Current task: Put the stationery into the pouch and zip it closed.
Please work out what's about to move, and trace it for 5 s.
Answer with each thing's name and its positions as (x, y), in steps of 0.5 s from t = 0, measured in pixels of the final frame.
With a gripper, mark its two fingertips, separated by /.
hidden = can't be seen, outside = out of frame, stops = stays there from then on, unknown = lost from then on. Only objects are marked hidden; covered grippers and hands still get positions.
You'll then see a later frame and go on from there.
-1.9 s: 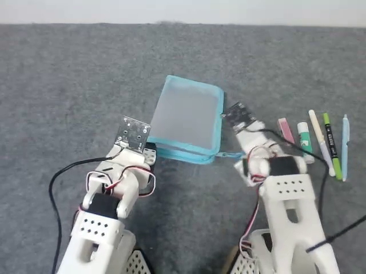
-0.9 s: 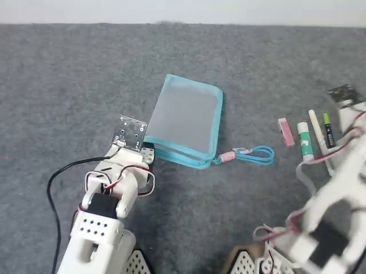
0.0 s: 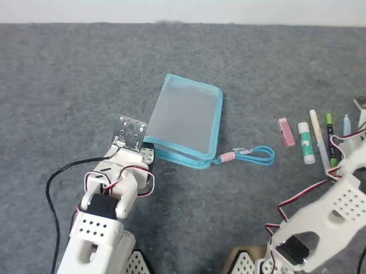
blue mesh zipper pouch: (183, 121) (183, 121) (183, 121) (183, 121) (182, 121) (184, 120) (192, 119) (194, 118) (189, 118) (183, 118) (177, 119)
light blue pen: (346, 147) (347, 134) (306, 141) (237, 160) (198, 174) (208, 168) (212, 143) (204, 131) (196, 128) (189, 123) (191, 119)
left gripper: (146, 144)/(150, 144) (146, 144)/(150, 144) (146, 144)/(150, 144) (146, 144)/(149, 144) (145, 144)/(149, 144) (149, 144)/(153, 145) (160, 145)/(164, 147) (166, 145)/(169, 146) (159, 143)/(163, 143) (148, 140)/(152, 141) (138, 139)/(142, 139)
right gripper: (343, 151)/(351, 149) (345, 144)/(352, 142) (309, 153)/(316, 150) (249, 174)/(254, 169) (211, 186)/(216, 181) (213, 175)/(218, 170) (212, 149)/(218, 145) (198, 141)/(208, 133) (206, 138)/(218, 130) (232, 133)/(244, 126) (274, 139)/(285, 133)

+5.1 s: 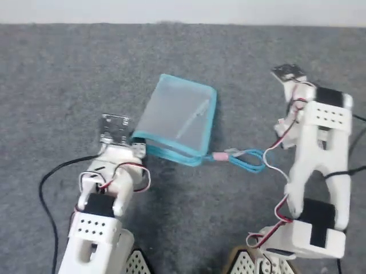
light blue pen: (192, 119) (185, 113) (184, 112) (184, 112) (184, 112) (184, 112) (184, 112) (184, 112) (184, 112) (184, 112) (187, 111)
green and black marker: hidden (331, 147) (331, 147) (331, 146) (331, 146) (331, 146) (330, 146) (326, 137) (280, 130) (208, 171) (213, 167)
left gripper: (137, 139)/(141, 139) (137, 141)/(141, 142) (137, 142)/(141, 143) (137, 142)/(141, 143) (137, 142)/(141, 143) (137, 142)/(141, 143) (137, 142)/(141, 143) (137, 142)/(141, 143) (137, 142)/(141, 143) (137, 142)/(141, 143) (144, 143)/(148, 144)
right gripper: (284, 141)/(296, 135) (312, 151)/(324, 147) (322, 153)/(335, 149) (326, 153)/(338, 149) (325, 152)/(337, 148) (325, 152)/(338, 148) (327, 153)/(337, 150) (325, 146)/(333, 143) (288, 147)/(295, 142) (222, 184)/(228, 179) (217, 175)/(223, 170)

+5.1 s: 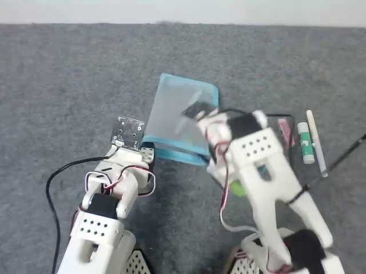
blue mesh zipper pouch: (181, 119) (185, 115) (184, 114) (189, 111) (190, 119) (186, 119) (184, 117) (176, 110) (178, 113) stops
light blue pen: (188, 111) (188, 106) (186, 104) (192, 102) hidden (195, 110) (191, 107) (176, 101) (178, 103) stops
green and black marker: (214, 166) (217, 137) (210, 132) (206, 123) (198, 140) (192, 136) (189, 129) (186, 108) (187, 105) stops
left gripper: (146, 143)/(150, 144) (158, 146)/(162, 147) (159, 143)/(163, 143) (160, 142)/(164, 142) (156, 144)/(160, 145) (150, 143)/(154, 143) (149, 142)/(153, 142) (148, 140)/(152, 140) (150, 141)/(154, 141) stops
right gripper: (216, 173)/(222, 168) (217, 142)/(222, 137) (206, 133)/(212, 128) (203, 128)/(213, 121) (202, 148)/(214, 139) (200, 171)/(210, 163) (189, 165)/(196, 159) (183, 144)/(188, 139) (195, 150)/(201, 145) (258, 154)/(267, 148) (319, 158)/(331, 153)

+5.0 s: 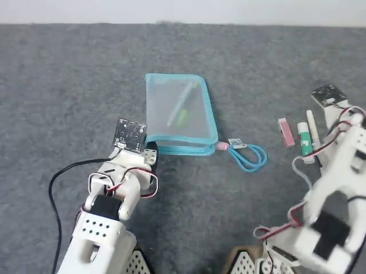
blue mesh zipper pouch: (180, 115) (177, 115) (176, 115) (176, 115) (176, 115) (176, 115) (175, 114) (178, 112) (183, 112) (185, 110) (184, 108)
light blue pen: (180, 104) (178, 104) (178, 104) (178, 104) (178, 104) (178, 104) (176, 104) (174, 102) (174, 99) stops
green and black marker: (188, 104) (186, 105) (186, 106) (186, 106) (186, 106) (186, 106) (184, 104) (181, 103) (178, 102) stops
cream and lavender pen: (317, 143) (317, 143) (316, 142) (304, 138) (254, 146) (217, 158) (212, 156) (213, 139) (205, 133) (216, 125) (217, 117)
left gripper: (149, 142)/(153, 143) (145, 142)/(149, 142) (144, 142)/(148, 142) (144, 142)/(148, 142) (144, 142)/(148, 142) (144, 142)/(148, 142) (144, 141)/(148, 142) (149, 142)/(153, 142) (157, 143)/(161, 143) stops
right gripper: (319, 158)/(331, 153) (317, 156)/(329, 151) (316, 154)/(323, 152) (308, 151)/(315, 147) (275, 169)/(281, 163) (240, 180)/(245, 174) (225, 168)/(231, 163) (218, 146)/(224, 141) (205, 138)/(211, 132) (216, 129)/(222, 124) (215, 126)/(223, 120)

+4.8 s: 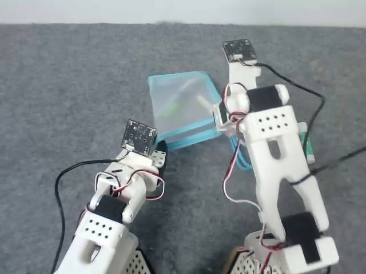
blue mesh zipper pouch: (185, 109) (182, 108) (180, 108) (180, 112) (180, 116) (180, 116) (180, 116) (180, 116) (180, 116) (180, 116) (175, 112)
light blue pen: (174, 98) (171, 97) (170, 97) (172, 99) (174, 101) (174, 101) (174, 101) (174, 101) (174, 101) (174, 101) (165, 98)
green and black marker: (181, 99) (176, 99) (175, 99) (176, 101) (178, 103) (178, 103) (178, 103) (178, 103) (178, 103) (178, 103) (171, 100)
cream and lavender pen: (223, 120) (207, 113) (195, 108) (191, 108) (186, 108) (186, 108) (186, 108) (186, 108) (186, 108) (186, 108) (178, 103)
green and white glue stick: (306, 143) (306, 143) (306, 143) (306, 143) (306, 143) (305, 142) (304, 147) (293, 126) (211, 160) (197, 158) (205, 133)
left gripper: (160, 142)/(164, 142) (157, 141)/(161, 141) (155, 141)/(159, 142) (150, 142)/(154, 143) (146, 143)/(150, 144) (146, 143)/(150, 144) (146, 143)/(150, 144) (146, 143)/(150, 144) (146, 143)/(150, 144) (146, 143)/(150, 144) (150, 143)/(154, 144)
right gripper: (222, 124)/(228, 119) (205, 128)/(215, 121) (213, 134)/(225, 126) (258, 143)/(271, 136) (302, 152)/(317, 146) (302, 152)/(315, 146) (300, 153)/(311, 148) (295, 140)/(305, 134) (219, 173)/(226, 164) (199, 167)/(206, 159) (203, 141)/(212, 133)

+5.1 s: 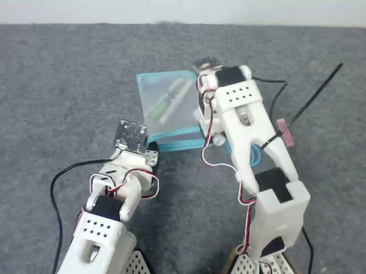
blue mesh zipper pouch: (173, 111) (171, 109) (171, 111) (170, 113) (166, 115) (172, 114) stops
green and white glue stick: (208, 127) (203, 124) (199, 120) (196, 115) (188, 113) (193, 111) (193, 111) (193, 111) (193, 111) (193, 111) hidden
pink eraser: (285, 132) (285, 132) hidden hidden (285, 132) (285, 132) (285, 132) (284, 132) (246, 143) (208, 154) (195, 152)
left gripper: (151, 143)/(155, 143) (156, 142)/(160, 143) (148, 142)/(152, 142) (141, 141)/(145, 142) (130, 140)/(134, 141) (138, 141)/(142, 142) (139, 141)/(143, 142) (139, 141)/(143, 142) (139, 141)/(143, 142) (140, 141)/(144, 142) (148, 142)/(152, 143)
right gripper: (205, 134)/(214, 127) (204, 131)/(213, 123) (228, 134)/(238, 127) (252, 138)/(264, 131) (283, 146)/(295, 140) (292, 147)/(305, 142) (281, 140)/(294, 135) (281, 139)/(290, 135) (246, 151)/(253, 146) (210, 163)/(217, 156) (195, 158)/(202, 152)

